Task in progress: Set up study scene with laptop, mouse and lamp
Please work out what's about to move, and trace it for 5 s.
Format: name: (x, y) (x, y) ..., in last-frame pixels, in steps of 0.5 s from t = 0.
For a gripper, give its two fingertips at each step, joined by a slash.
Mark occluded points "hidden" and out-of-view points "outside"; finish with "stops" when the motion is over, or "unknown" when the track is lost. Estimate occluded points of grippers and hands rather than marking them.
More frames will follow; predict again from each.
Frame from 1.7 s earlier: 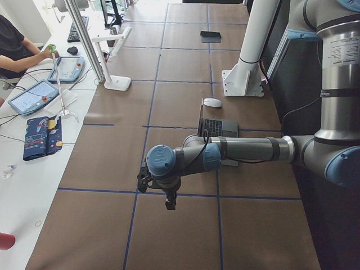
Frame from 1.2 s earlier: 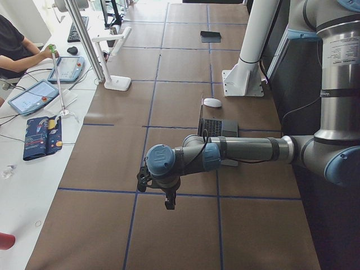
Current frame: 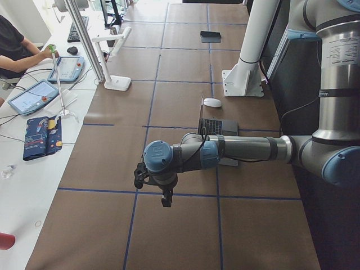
robot's left gripper: (170, 201)/(172, 179) (167, 186)/(167, 165) (172, 161)/(167, 142) (183, 133)/(172, 118) (193, 120)/(179, 110) (196, 117)/(180, 110) (197, 117)/(181, 111) (201, 118)/(185, 113) (205, 120)/(188, 116) (206, 121)/(190, 117) (206, 121)/(191, 118)

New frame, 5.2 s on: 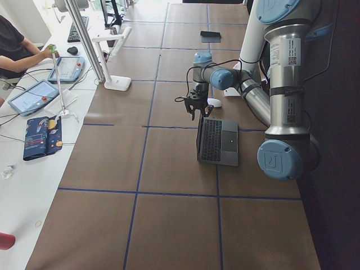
grey open laptop: (214, 139) (206, 136) (198, 133) (189, 131) (177, 123) (164, 115) (166, 104) (169, 94) (169, 86) stops
robot's left gripper: (204, 122)/(192, 119) (200, 119)/(199, 119) (199, 113)/(198, 113) (179, 109)/(178, 109) (159, 103)/(158, 103) (150, 94)/(149, 94) (148, 82)/(147, 82) (154, 74)/(153, 74) (157, 67)/(156, 67) stops

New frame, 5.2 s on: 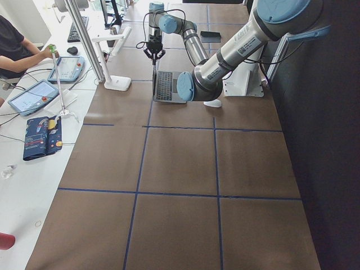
robot's left gripper: (155, 65)/(154, 65) (155, 64)/(154, 64) (155, 63)/(154, 63) (159, 63)/(150, 63) (165, 63)/(151, 61) (176, 71)/(163, 65) (182, 79)/(172, 71) (190, 87)/(182, 77) (191, 90)/(185, 79) stops
robot's right gripper: outside outside outside outside outside outside (179, 2)/outside (182, 13)/(184, 9) (193, 21)/(194, 17) (201, 28)/(202, 24) (206, 35)/(207, 30)

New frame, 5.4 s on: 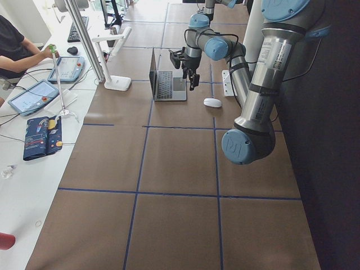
robot's left gripper: (191, 90)/(185, 79) (191, 90)/(184, 79) (191, 90)/(184, 79) (191, 90)/(184, 79) (191, 90)/(184, 79) (190, 90)/(184, 79) (190, 90)/(184, 79) (188, 91)/(182, 80) (184, 93)/(178, 82) (183, 93)/(177, 82) (181, 92)/(175, 81)
robot's right gripper: (207, 35)/(208, 30) (208, 34)/(209, 29) (208, 34)/(209, 29) (209, 35)/(209, 30) (209, 35)/(209, 33) (209, 34)/(209, 33) (206, 36)/(206, 36) (197, 41)/(197, 41) (185, 46)/(185, 46) (181, 51)/(181, 51) (179, 56)/(179, 56)

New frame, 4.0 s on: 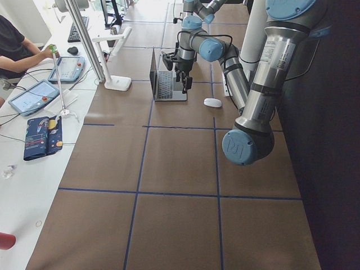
robot's left gripper: (184, 93)/(178, 82) (183, 93)/(177, 82) (181, 92)/(175, 81) (181, 91)/(175, 80) (181, 91)/(174, 80) (181, 93)/(175, 82) (194, 96)/(190, 87) (204, 95)/(203, 85) (212, 99)/(211, 89) (212, 103)/(212, 93) (213, 106)/(213, 96)
robot's right gripper: (185, 47)/(185, 47) (181, 52)/(181, 52) (179, 56)/(179, 56) (178, 56)/(178, 56) (177, 57)/(178, 54) (174, 51)/(175, 46) (174, 37)/(175, 31) (173, 20)/(173, 13) (174, 13)/(172, 6) stops

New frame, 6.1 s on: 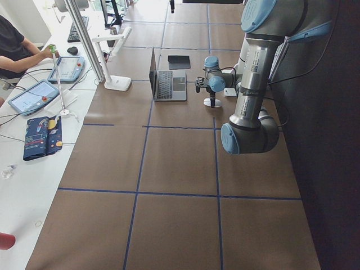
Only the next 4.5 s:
white computer mouse: (213, 102) (208, 98) (204, 94) (199, 87) (193, 75) (186, 63) (181, 55) (177, 55) stops
robot's left gripper: (213, 107)/(212, 98) (213, 106)/(213, 100) (210, 101)/(209, 94) (198, 92)/(197, 85) (188, 80)/(187, 74) (184, 62)/(183, 55) (181, 57)/(180, 52) (179, 59)/(177, 53) (179, 61)/(177, 55) (179, 62)/(178, 56)
robot's right gripper: (173, 13)/(172, 6) (173, 13)/(172, 6) (173, 13)/(172, 6) (176, 10)/(174, 4) (178, 5)/outside stops

